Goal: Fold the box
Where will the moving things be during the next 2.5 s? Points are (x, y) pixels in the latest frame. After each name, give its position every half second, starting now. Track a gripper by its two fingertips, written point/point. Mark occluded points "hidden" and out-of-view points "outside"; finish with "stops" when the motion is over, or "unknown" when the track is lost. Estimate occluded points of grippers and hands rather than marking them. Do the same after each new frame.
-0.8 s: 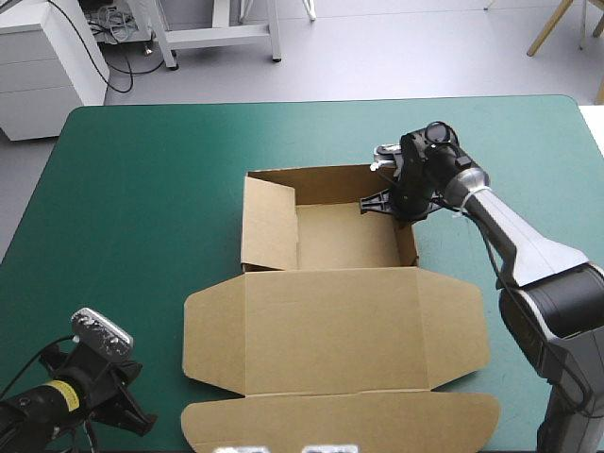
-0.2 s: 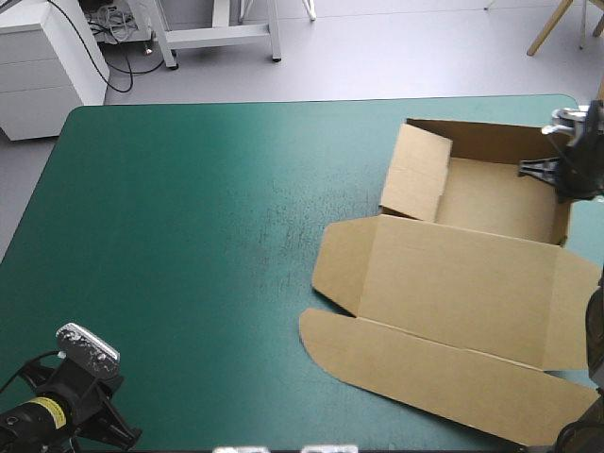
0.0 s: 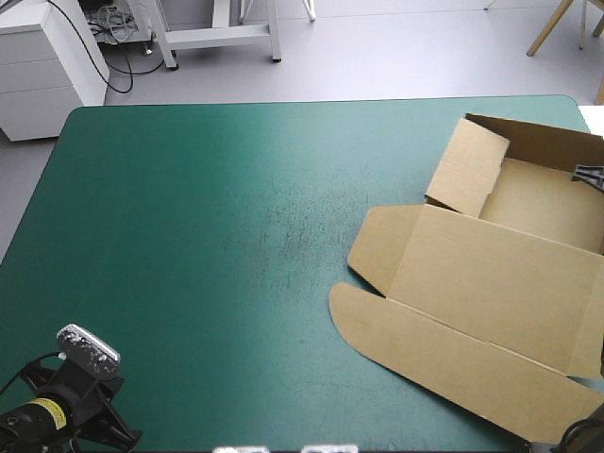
brown cardboard box: (500, 281) (517, 278) (522, 283) stops
left gripper: (121, 377)/(125, 381) (123, 383)/(126, 387) (123, 383)/(126, 387) (124, 379)/(127, 383) (128, 367)/(132, 371) (127, 365)/(132, 369)

